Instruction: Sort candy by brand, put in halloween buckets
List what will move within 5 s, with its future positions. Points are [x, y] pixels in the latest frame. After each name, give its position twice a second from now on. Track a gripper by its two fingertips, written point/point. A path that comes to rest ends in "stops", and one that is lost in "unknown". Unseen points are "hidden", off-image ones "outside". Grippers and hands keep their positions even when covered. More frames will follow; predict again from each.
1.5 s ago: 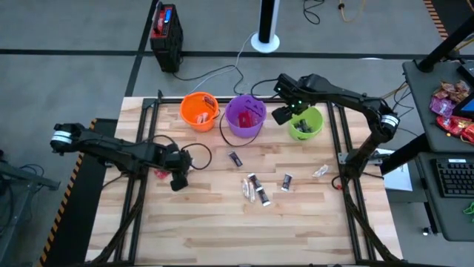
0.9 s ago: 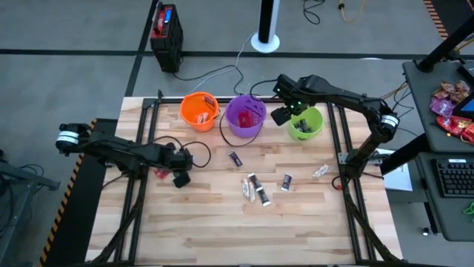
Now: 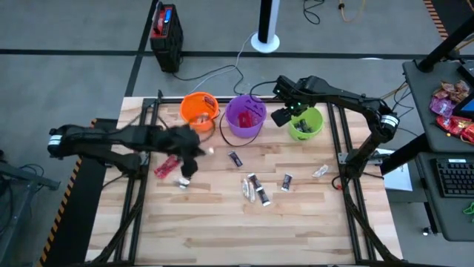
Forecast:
pale Smarties candy roll: [208, 151] hidden hidden hidden [204, 117] [204, 117] [204, 117] [204, 117] hidden [204, 117] [204, 117]
brown mini chocolate bar: [287, 182] [287, 182] [287, 182] [287, 182] [287, 182] [288, 182] [285, 179] hidden [300, 119] [303, 125] [303, 125]
robot's left gripper: [205, 154]/[205, 154] [198, 107]/[198, 107] [200, 114]/[200, 114] [200, 105]/[204, 110] [210, 81]/[214, 86] [210, 83]/[214, 89] [210, 84]/[214, 90] [210, 92]/[213, 98] [212, 119]/[214, 125] [214, 151]/[218, 156] [239, 175]/[245, 178]
robot's right gripper: [285, 118]/[292, 113] [283, 118]/[290, 114] [281, 133]/[288, 131] [285, 163]/[292, 160] [284, 183]/[292, 181] [285, 181]/[293, 180] [284, 181]/[285, 181] [272, 152]/[273, 151] [304, 111]/[306, 110] [305, 111]/[310, 107] [294, 107]/[299, 103]

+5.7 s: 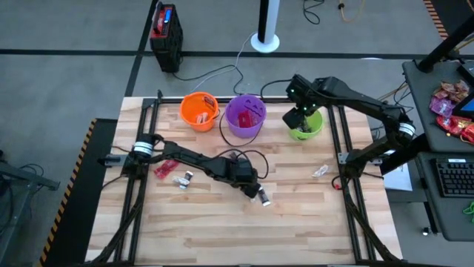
pale Smarties candy roll: [321, 171] [321, 171] [321, 171] [321, 171] [321, 171] hidden hidden hidden hidden [253, 125] [249, 122]
robot's left gripper: [243, 181]/[248, 184] [243, 181]/[243, 181] [207, 118]/[207, 118] [190, 98]/[190, 98] [195, 106]/[195, 106] [197, 104]/[199, 107] [200, 95]/[202, 98] [199, 87]/[202, 90] [215, 102]/[216, 105] [231, 117]/[229, 121] [242, 116]/[239, 126]
robot's right gripper: [294, 116]/[299, 112] [294, 117]/[299, 113] [289, 119]/[294, 115] [284, 133]/[289, 130] [304, 172]/[311, 169] [321, 180]/[331, 176] [314, 174]/[325, 173] [313, 174]/[319, 174] [305, 169]/[306, 169] [257, 135]/[258, 134] [244, 123]/[244, 122]

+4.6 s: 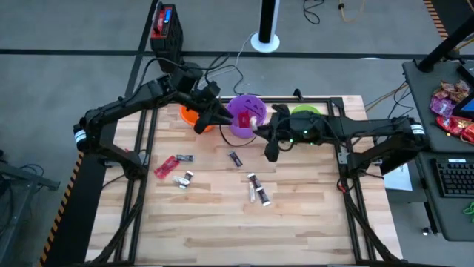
pale Smarties candy roll: [253, 125] [248, 122] [244, 119] [241, 117] [238, 115] [216, 114] [200, 113] hidden [197, 116] stops
robot's left gripper: [232, 117]/[230, 123] [243, 112]/[241, 123] [243, 110]/[242, 120] [242, 111]/[242, 115] [242, 110]/[242, 110] [199, 95]/[200, 95] [197, 96]/[199, 99] [194, 134]/[194, 137] [183, 159]/[184, 164] [171, 165]/[174, 168] [169, 163]/[171, 166]
robot's right gripper: [254, 130]/[255, 130] [242, 124]/[242, 123] [240, 125]/[240, 124] [239, 123]/[240, 122] [240, 123]/[242, 119] [247, 126]/[252, 118] stops

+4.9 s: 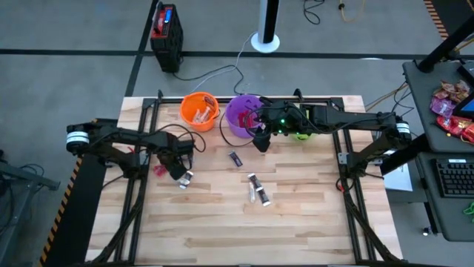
red candy packet: [165, 166] [175, 159] [185, 152] [217, 129] [248, 106] [249, 117] stops
brown mini chocolate bar: [255, 182] [255, 182] [255, 182] [255, 182] [255, 182] [255, 182] hidden [255, 182] [255, 179] [270, 158] [293, 128]
robot's left gripper: [168, 164]/[171, 167] [169, 163]/[169, 163] [190, 151]/[190, 151] [232, 119]/[232, 119] [247, 104]/[247, 104] [244, 101]/[246, 106] [227, 98]/[228, 103] [203, 106]/[204, 111] [188, 122]/[190, 126] [189, 134]/[191, 137] [186, 152]/[188, 155]
robot's right gripper: [250, 129]/[254, 121] [250, 129]/[255, 121] [250, 130]/[255, 121] [254, 129]/[258, 121] [256, 127]/[261, 119] [267, 148]/[273, 143] [257, 178]/[264, 172] [252, 182]/[258, 177] [253, 177]/[254, 176] [264, 151]/[264, 151] [295, 120]/[298, 119]

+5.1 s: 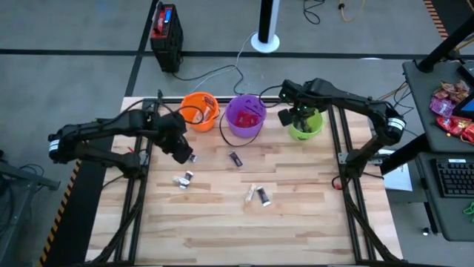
pale Smarties candy roll: [181, 180] [181, 180] hidden hidden hidden hidden [204, 121] hidden hidden [203, 117] [203, 117]
robot's left gripper: [183, 154]/[186, 156] [177, 163]/[180, 165] [179, 170]/[181, 178] [179, 176]/[179, 184] [180, 177]/[180, 183] [191, 176]/[191, 178] [205, 124]/[205, 126] [198, 113]/[199, 114] [197, 111]/[199, 115] [196, 103]/[199, 107] [196, 107]/[198, 112]
robot's right gripper: [296, 118]/[299, 117] [291, 117]/[298, 114] [286, 117]/[292, 114] [284, 120]/[290, 117] [283, 120]/[289, 117] [273, 157]/[278, 153] [266, 186]/[271, 181] [264, 202]/[272, 195] [262, 203]/[270, 196] [266, 201]/[269, 197] [271, 188]/[271, 188]

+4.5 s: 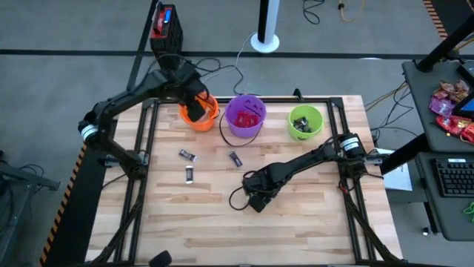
brown mini chocolate bar: [190, 174] [190, 174] [190, 174] [190, 174] [190, 174] [190, 175] [190, 176] [216, 140] [235, 116] [248, 117] [268, 119]
robot's left gripper: [196, 103]/[199, 107] [196, 107]/[198, 112] [189, 149]/[192, 152] [182, 165]/[188, 167] [184, 168]/[194, 171] [184, 173]/[193, 176] [189, 175]/[190, 176] [219, 138]/[219, 138] [238, 114]/[238, 115] [240, 117]/[241, 118] [229, 117]/[232, 127]
robot's right gripper: [266, 201]/[269, 197] [271, 188]/[271, 188] [284, 133]/[284, 133] [301, 122]/[304, 121] [298, 123]/[306, 120] [298, 124]/[306, 119] [297, 123]/[306, 119] [259, 117]/[263, 111] [240, 115]/[242, 104] [238, 115]/[239, 111] [250, 106]/[250, 106]

